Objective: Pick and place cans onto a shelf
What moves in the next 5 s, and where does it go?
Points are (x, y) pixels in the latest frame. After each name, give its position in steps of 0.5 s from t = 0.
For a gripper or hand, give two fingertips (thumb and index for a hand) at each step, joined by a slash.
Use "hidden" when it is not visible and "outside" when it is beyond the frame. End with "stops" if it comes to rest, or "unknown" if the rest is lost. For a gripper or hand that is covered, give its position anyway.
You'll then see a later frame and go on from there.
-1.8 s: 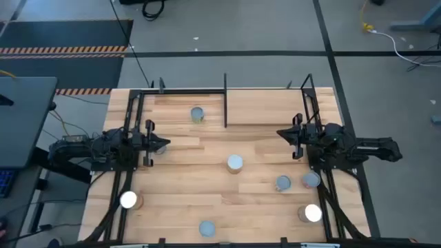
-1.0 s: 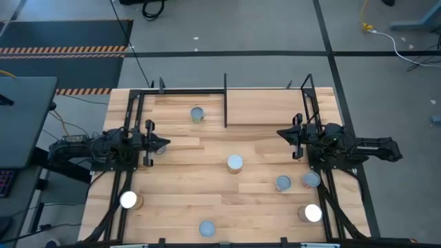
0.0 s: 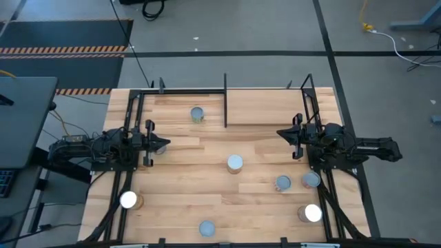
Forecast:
orange-labelled can: (235, 164) (235, 164) (235, 164) (235, 164) (235, 164) (235, 164) (235, 164) (235, 163) (236, 152) (239, 127) (238, 111)
robot's right gripper: (277, 131)/(277, 130) (279, 120)/(279, 120) (285, 115)/(285, 115) (262, 128)/(262, 128) (239, 155)/(239, 152) (233, 172)/(230, 153) (232, 169)/(231, 151) (236, 168)/(235, 152) (245, 159)/(238, 146) (248, 119)/(242, 106) (242, 116)/(236, 104)

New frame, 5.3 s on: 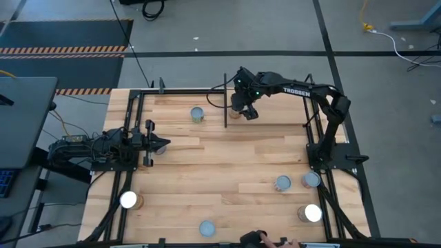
orange-labelled can with bright lid: (132, 200) (132, 200) (132, 200) (132, 200) (132, 200) (132, 200) (132, 200) (132, 200) (132, 200) (133, 200) (141, 194)
human hand: (267, 245)/(261, 234) (270, 247)/(267, 242) outside outside outside outside outside outside outside outside outside
robot's left gripper: (170, 141)/(170, 141) (170, 141)/(170, 142) (169, 136)/(169, 136) (156, 131)/(156, 131) (161, 183)/(161, 183) (120, 198)/(120, 201) (116, 185)/(119, 202) (113, 187)/(117, 204) (114, 190)/(115, 208) (117, 191)/(119, 208) (147, 184)/(147, 198)
robot's right gripper: (240, 114)/(235, 100) (240, 113)/(236, 96) (241, 131)/(244, 112) (241, 143)/(249, 127) (238, 136)/(247, 120) (238, 130)/(248, 113) (239, 129)/(248, 112) (238, 131)/(247, 115) (238, 127)/(247, 112) stops

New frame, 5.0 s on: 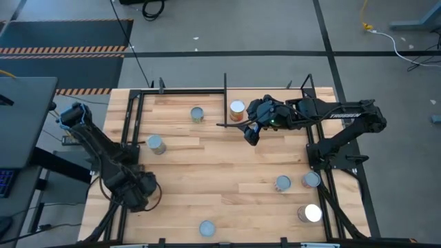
orange-labelled can with bright lid: (141, 194) (181, 183) (205, 166) (208, 159) (209, 163) (209, 163) (209, 163) (209, 163) (211, 159) (222, 130) (248, 77)
robot's left gripper: (147, 184)/(147, 198) (185, 177)/(184, 191) (197, 156)/(199, 169) (199, 153)/(200, 166) (202, 156)/(204, 170) (189, 154)/(190, 168) (164, 143)/(169, 158) (163, 138)/(170, 152) (164, 133)/(173, 147) (164, 126)/(175, 138) (166, 118)/(178, 128)
robot's right gripper: (239, 127)/(247, 111) (238, 130)/(247, 113) (243, 146)/(246, 127) (241, 174)/(237, 155) (240, 177)/(235, 158) (227, 179)/(223, 159) (208, 173)/(208, 155) (203, 172)/(204, 153) (207, 169)/(207, 153) (217, 128)/(221, 113) (243, 76)/(254, 68)

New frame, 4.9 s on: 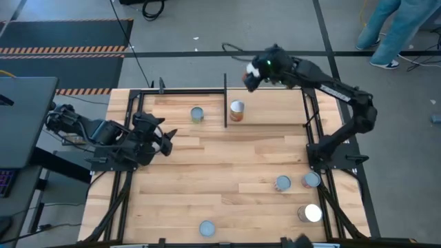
orange-labelled can with bright lid: (251, 74) (236, 87) (237, 88) (237, 91) stops
pale-labelled can with bright lid: (310, 214) (310, 214) (310, 214) (310, 214) (310, 214) (310, 214) (310, 214) (310, 214) (310, 214) (309, 213) (290, 185)
human hand: outside (278, 241)/(275, 233) (278, 231)/(274, 220) (278, 232)/(274, 221) outside outside outside outside outside outside outside
robot's right gripper: (246, 75)/(258, 66) (232, 87)/(241, 79) (232, 89)/(239, 79) (231, 92)/(238, 81) (240, 80)/(248, 68) (257, 134)/(262, 119) (293, 204)/(293, 183) (311, 227)/(306, 204) (315, 222)/(308, 201) (316, 221)/(310, 204) (294, 197)/(292, 180)

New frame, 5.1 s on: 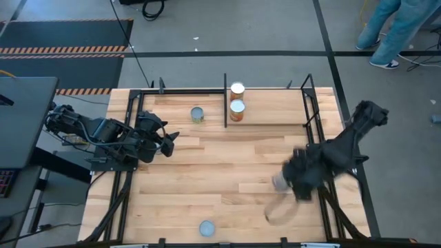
pale-labelled can with bright lid: (287, 180) (283, 117) (282, 98) (279, 94) stops
robot's left gripper: (168, 123)/(179, 133) (168, 123)/(179, 133) (168, 123)/(179, 133) (168, 123)/(179, 133) (168, 123)/(179, 133) (168, 123)/(179, 133) (173, 124)/(184, 132) (181, 136)/(188, 148) (151, 143)/(164, 147) (148, 138)/(162, 138) (147, 137)/(161, 137)
robot's right gripper: (289, 185)/(290, 168) (277, 124)/(288, 115) (276, 101)/(288, 97) (273, 95)/(285, 92) (272, 95)/(286, 92) (274, 88)/(289, 84) (262, 113)/(273, 103) (249, 169)/(253, 152) (258, 198)/(258, 179) (252, 187)/(256, 169) (247, 177)/(252, 160)

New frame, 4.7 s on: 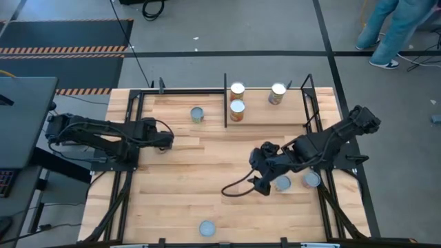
pale-labelled silver can: (158, 144) (156, 143) (167, 144) (177, 144) (182, 144) (195, 149) (217, 158) (238, 168) stops
robot's left gripper: (148, 137)/(162, 137) (141, 137)/(155, 137) (163, 139)/(165, 139) (165, 138)/(170, 138) (175, 139)/(178, 139) (191, 138)/(191, 138) (227, 150)/(227, 150) (233, 159)/(234, 159) (219, 156)/(227, 163) (195, 138)/(203, 147) (188, 133)/(197, 142)
robot's right gripper: (249, 181)/(253, 163) (247, 176)/(251, 159) (247, 176)/(251, 159) (246, 174)/(251, 157) (247, 170)/(252, 153) (260, 157)/(265, 140) (264, 157)/(269, 140) (267, 184)/(268, 167) (253, 183)/(256, 165) (242, 176)/(243, 157) (236, 175)/(237, 157)

